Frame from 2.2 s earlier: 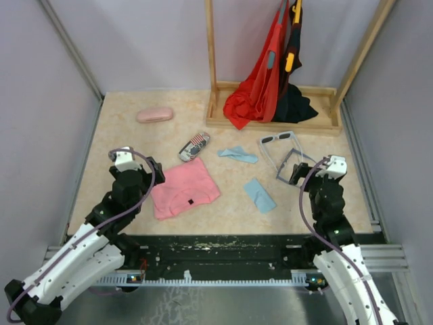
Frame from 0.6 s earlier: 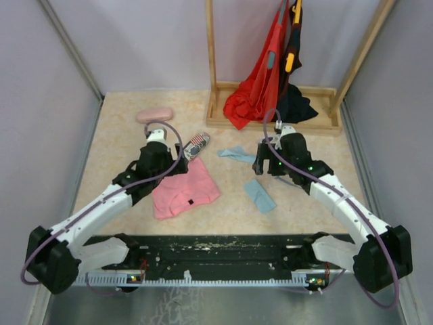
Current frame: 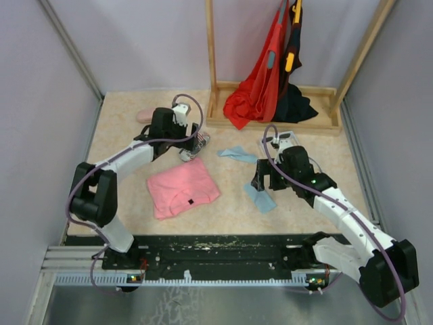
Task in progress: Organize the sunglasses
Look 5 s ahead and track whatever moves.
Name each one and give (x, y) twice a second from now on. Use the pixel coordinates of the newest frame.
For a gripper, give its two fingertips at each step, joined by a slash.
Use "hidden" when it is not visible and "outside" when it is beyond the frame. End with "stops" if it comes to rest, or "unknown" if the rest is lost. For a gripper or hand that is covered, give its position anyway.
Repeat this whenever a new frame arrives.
flag-print glasses case: (194, 147) (194, 147) (194, 147) (197, 145) (210, 145) (231, 196) (224, 199) (186, 189) (205, 193) (220, 193) (226, 189)
folded pink shirt: (183, 188) (183, 188) (183, 188) (183, 188) (183, 188) (183, 188) (183, 188) (147, 184) (133, 182) stops
robot's left gripper: (180, 136)/(198, 143) (188, 140)/(204, 148) (191, 142)/(204, 150) (193, 144)/(203, 150) (208, 135)/(219, 142) (227, 188)/(240, 194) (220, 195)/(234, 199) (176, 185)/(191, 183) (197, 186)/(211, 189) (222, 187)/(232, 193) (224, 183)/(231, 192)
robot's right gripper: (252, 183)/(272, 180) (250, 185)/(270, 182) (250, 186)/(269, 182) (251, 186)/(270, 182) (256, 179)/(276, 176) (260, 178)/(280, 176) (260, 179)/(280, 177) (259, 179)/(279, 177) (259, 178)/(279, 177) (258, 178)/(278, 176) (246, 181)/(260, 173)

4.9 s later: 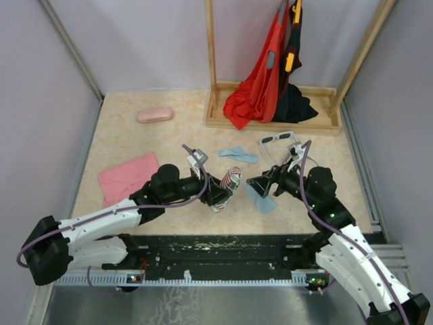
flag-print glasses case: (226, 190) (224, 185) (222, 184) (222, 183) (221, 181) (219, 170) (219, 160) (215, 152) (206, 149) hidden (206, 176)
robot's left gripper: (224, 184)/(232, 192) (223, 178)/(227, 190) (223, 175)/(224, 191) (222, 173)/(223, 189) (223, 175)/(222, 192) (219, 166)/(221, 182) (207, 148)/(218, 160) (196, 143)/(210, 152) (195, 155)/(209, 163) (193, 164)/(203, 173) (196, 167)/(204, 177)
robot's right gripper: (247, 179)/(262, 172) (245, 184)/(253, 167) (234, 187)/(237, 165) (222, 193)/(223, 167) (221, 187)/(221, 170) (221, 178)/(224, 163) (222, 156)/(231, 151) (228, 159)/(243, 152) (247, 167)/(265, 161) (251, 174)/(268, 168) (250, 179)/(267, 172)

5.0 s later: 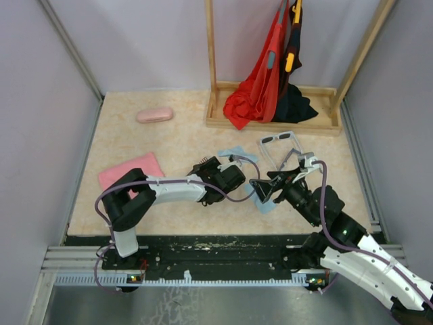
robot's left gripper: (196, 167)/(204, 177) (198, 170)/(208, 180) (199, 171)/(213, 185) (204, 172)/(222, 185) (182, 179)/(202, 187) (163, 193)/(182, 195) (163, 186)/(184, 185) (157, 184)/(178, 181) stops
robot's right gripper: (250, 179)/(267, 172) (249, 179)/(265, 172) (250, 180)/(266, 173) (258, 177)/(277, 174) (221, 169)/(236, 160) (202, 169)/(213, 158) (218, 170)/(232, 160) (221, 169)/(231, 160) (217, 171)/(223, 164) (216, 169)/(220, 164) (216, 167)/(216, 167)

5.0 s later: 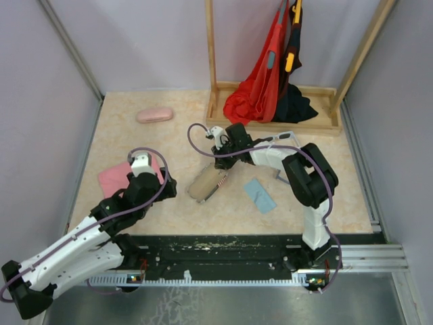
flag-print glasses case: (207, 183) (203, 171) (201, 160) stops
light blue cleaning cloth: (260, 196) (260, 196) (260, 196) (260, 196) (260, 196) (260, 196) (259, 195) (251, 198) (234, 206) (227, 211) (227, 211)
robot's left gripper: (154, 184)/(174, 181) (151, 184)/(172, 180) (149, 183)/(170, 179) (150, 184)/(173, 180) (163, 188)/(185, 185) (167, 188)/(189, 184) (167, 188)/(189, 185) (164, 188)/(186, 185) (157, 188)/(179, 184) (159, 193)/(180, 189) (186, 205)/(201, 205)
robot's right gripper: (216, 167)/(216, 166) (215, 160)/(216, 160) (214, 150)/(219, 149) (223, 143)/(233, 140) (257, 176)/(269, 177) (256, 193)/(267, 195) (257, 196)/(263, 197) (253, 197)/(254, 197) (228, 209)/(229, 208) (222, 205)/(229, 196) (246, 210)/(253, 209)

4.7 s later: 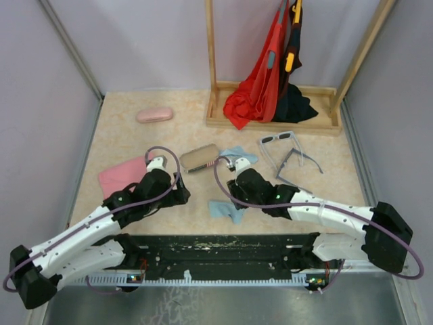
light blue cleaning cloth: (227, 211) (227, 211) (227, 211) (228, 211) (228, 211) (228, 210) (226, 208) (223, 206) (217, 206) (210, 207) (203, 207)
robot's left gripper: (169, 196)/(188, 193) (196, 211)/(208, 212) (207, 210)/(214, 211) (213, 209)/(213, 209) (208, 203)/(208, 203) (207, 205)/(213, 206) (211, 202)/(217, 203) (213, 200)/(213, 200) (204, 198)/(204, 198) (199, 200)/(199, 200) (194, 202)/(194, 202)
robot's right gripper: (231, 199)/(239, 194) (248, 213)/(255, 213) (248, 215)/(254, 215) (248, 214)/(254, 215) (248, 214)/(254, 213) (247, 213)/(255, 213) (247, 212)/(254, 212) (246, 211)/(253, 211) (235, 209)/(243, 208) (217, 209)/(224, 203) (198, 214)/(206, 208)

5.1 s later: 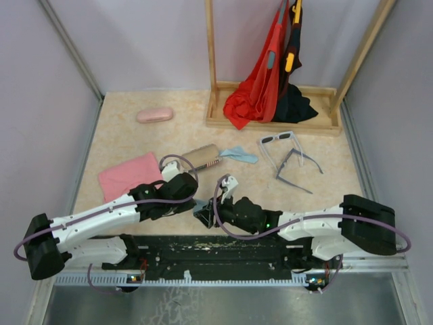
light blue cleaning cloth: (202, 207) (200, 207) (200, 207) (202, 207) (206, 208) (206, 210) (205, 211) (205, 212) (206, 212) (209, 217) (211, 229)
robot's left gripper: (194, 202)/(194, 202) (193, 202)/(193, 202) (193, 202)/(193, 202) (193, 199)/(195, 199) (192, 196)/(198, 195) (203, 198)/(206, 198) (204, 199)/(206, 199) (203, 200)/(205, 200) (204, 200)/(204, 200) (203, 199)/(203, 199) (197, 201)/(197, 201)
robot's right gripper: (194, 213)/(202, 207) (192, 211)/(199, 207) (193, 210)/(197, 209) (195, 208)/(195, 208) (204, 206)/(204, 206) (204, 206)/(205, 206) (204, 206)/(204, 206) (204, 206)/(204, 206) (205, 205)/(205, 205) (206, 206)/(207, 206) (213, 207)/(214, 207)

